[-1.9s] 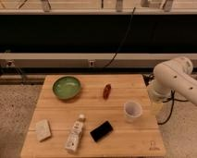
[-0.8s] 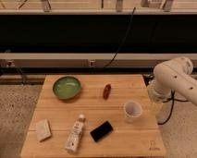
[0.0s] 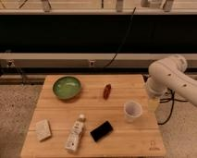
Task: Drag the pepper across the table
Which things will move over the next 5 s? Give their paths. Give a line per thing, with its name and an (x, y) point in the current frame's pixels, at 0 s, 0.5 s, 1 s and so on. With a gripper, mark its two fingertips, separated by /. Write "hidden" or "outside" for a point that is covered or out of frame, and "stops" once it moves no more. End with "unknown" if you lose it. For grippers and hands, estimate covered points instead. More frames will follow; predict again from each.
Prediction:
robot's right gripper: (150, 112)/(144, 90) (145, 106)/(139, 86) (141, 102)/(133, 82) (136, 100)/(127, 81) (133, 100)/(122, 82) (131, 100)/(118, 83) (129, 100)/(116, 84) (128, 100)/(114, 86) (126, 100)/(111, 87) (125, 99)/(109, 87) (124, 98)/(108, 87)

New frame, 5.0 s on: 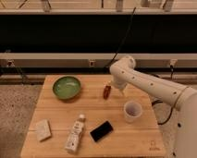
robot's right gripper: (124, 98)/(108, 87) (122, 97)/(106, 88) (121, 97)/(104, 89) (118, 98)/(102, 90) (117, 98)/(101, 90) (117, 98)/(100, 90) (116, 98)/(100, 90) (116, 97)/(100, 90) (116, 98)/(100, 91) (116, 98)/(100, 91) (114, 97)/(102, 92)

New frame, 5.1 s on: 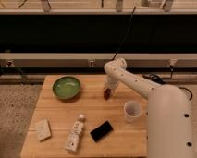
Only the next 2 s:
red pepper: (108, 92) (109, 90) (114, 86) (117, 86) (121, 86)
robot's right gripper: (113, 97)/(102, 93) (109, 93)/(108, 93) (113, 89)/(112, 89) (116, 89)/(115, 89) (119, 89)/(118, 89)

